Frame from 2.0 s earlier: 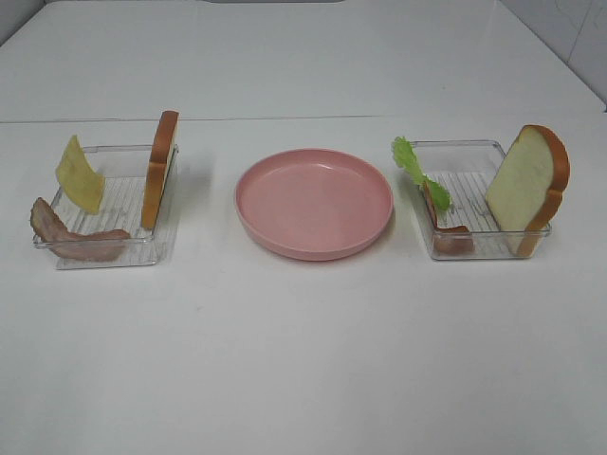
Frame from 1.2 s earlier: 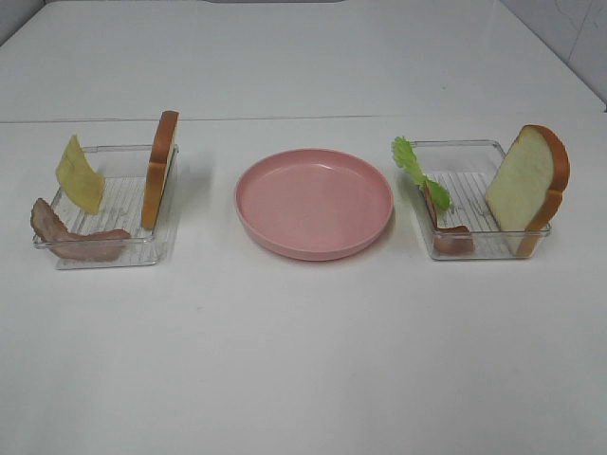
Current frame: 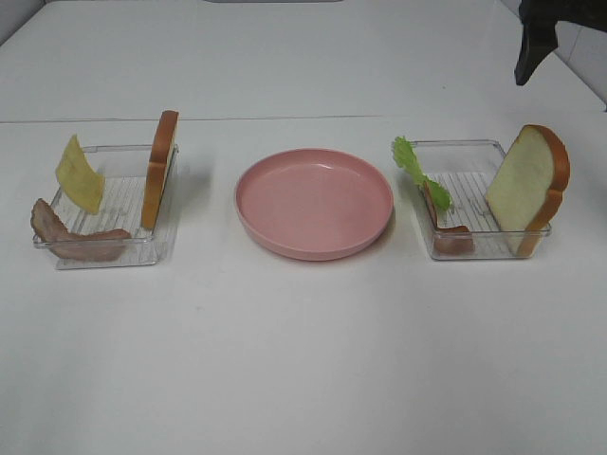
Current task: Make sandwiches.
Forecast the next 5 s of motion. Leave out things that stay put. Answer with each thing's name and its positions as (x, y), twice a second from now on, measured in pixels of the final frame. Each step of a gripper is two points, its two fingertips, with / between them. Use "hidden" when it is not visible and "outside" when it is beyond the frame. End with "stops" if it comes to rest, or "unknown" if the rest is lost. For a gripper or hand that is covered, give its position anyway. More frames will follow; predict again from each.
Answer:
white bread slice: (527, 190) (527, 190) (527, 190) (520, 182) (543, 68) (322, 90) (303, 157) (302, 169) (302, 181) (311, 195) (317, 203)
right gripper: (519, 84)/(605, 89) (504, 155)/(594, 159) (522, 174)/(568, 166) (517, 169)/(553, 157) (542, 53)/(580, 45) (324, 78)/(358, 75) (304, 143)/(337, 146) (297, 151)/(339, 161) (289, 159)/(342, 175) (298, 146)/(355, 165) (338, 129)/(397, 139)

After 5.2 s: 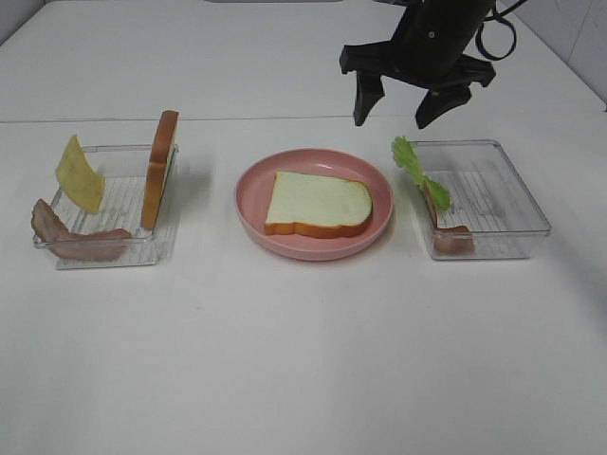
green lettuce leaf: (420, 173) (420, 173) (420, 173) (422, 174) (420, 161) (397, 123) (333, 103) (286, 155) (295, 183) (306, 192) (314, 199)
right gripper: (358, 125)/(420, 128) (378, 147)/(439, 140) (379, 172)/(431, 166) (395, 178)/(424, 173) (410, 163)/(418, 158) (397, 126)/(404, 123) (341, 100)/(350, 98) (291, 151)/(303, 150) (305, 179)/(317, 178) (317, 177)/(341, 180) (330, 143)/(406, 155)

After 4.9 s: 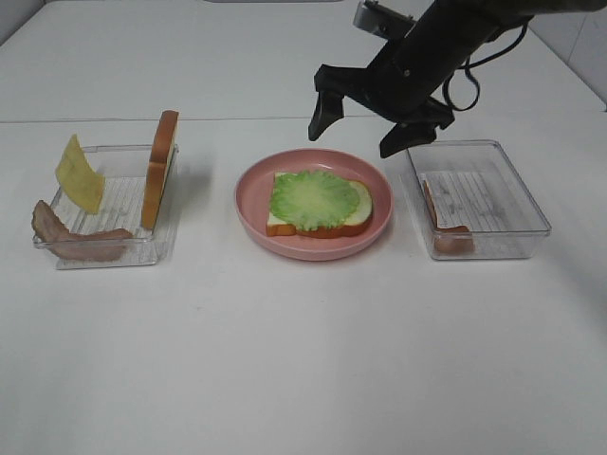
reddish-brown bacon strip: (444, 227) (444, 227) (444, 227) (444, 227) (444, 227) (430, 214) (360, 150) (296, 111) (268, 164) (289, 184) (305, 187)
right gripper: (312, 140)/(383, 156) (404, 155)/(495, 150) (393, 187)/(476, 181) (396, 204)/(462, 199) (411, 211)/(451, 207) (411, 203)/(430, 201) (357, 133)/(369, 133) (303, 90)/(310, 91) (266, 146)/(274, 148) (302, 172)/(309, 172) (321, 179)/(338, 178)

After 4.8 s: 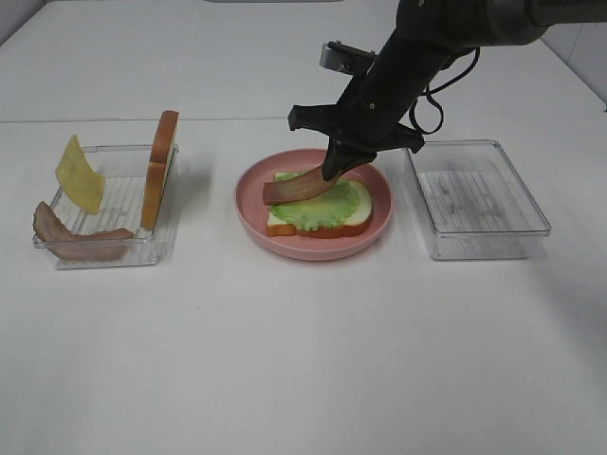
right gripper: (324, 179)/(332, 177) (317, 179)/(347, 179) (384, 144)/(443, 145) (451, 108)/(539, 112) outside outside outside outside outside outside outside

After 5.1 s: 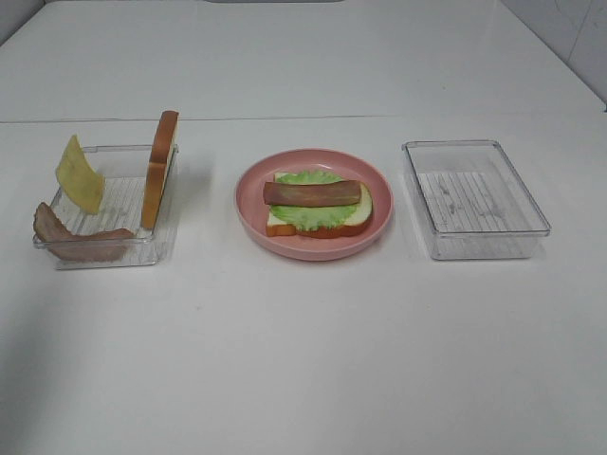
left gripper: outside outside (0, 210)/(60, 215) (1, 226)/(91, 234) (16, 231)/(82, 236) (28, 225)/(83, 227) (30, 225)/(81, 227) (35, 224)/(72, 227) (37, 224)/(66, 227) (38, 224)/(64, 227) (42, 225)/(59, 227)

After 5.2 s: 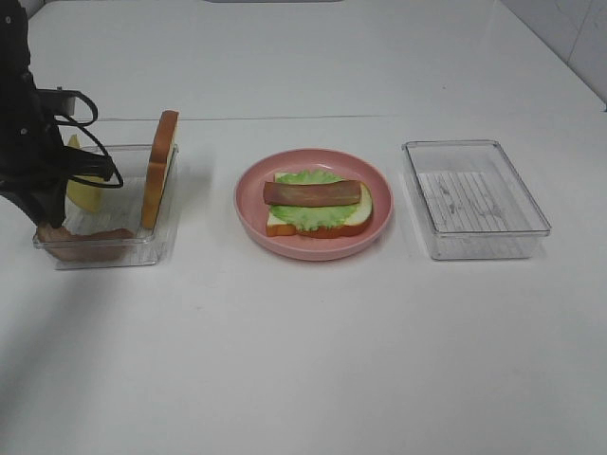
pinkish-brown bacon strip: (76, 239) (67, 216) (52, 179) (90, 151) (165, 153) (249, 162) (333, 172) (313, 183) (312, 186) (307, 190) (303, 192)
left gripper: (44, 226)/(56, 227) (41, 200)/(48, 201) (37, 156)/(45, 157) (80, 126)/(87, 125) (158, 131)/(166, 129) (246, 144)/(253, 142) (334, 156)/(340, 155) (285, 173)/(291, 172) (278, 176)/(294, 175) (253, 139)/(310, 137) (236, 112)/(322, 108)

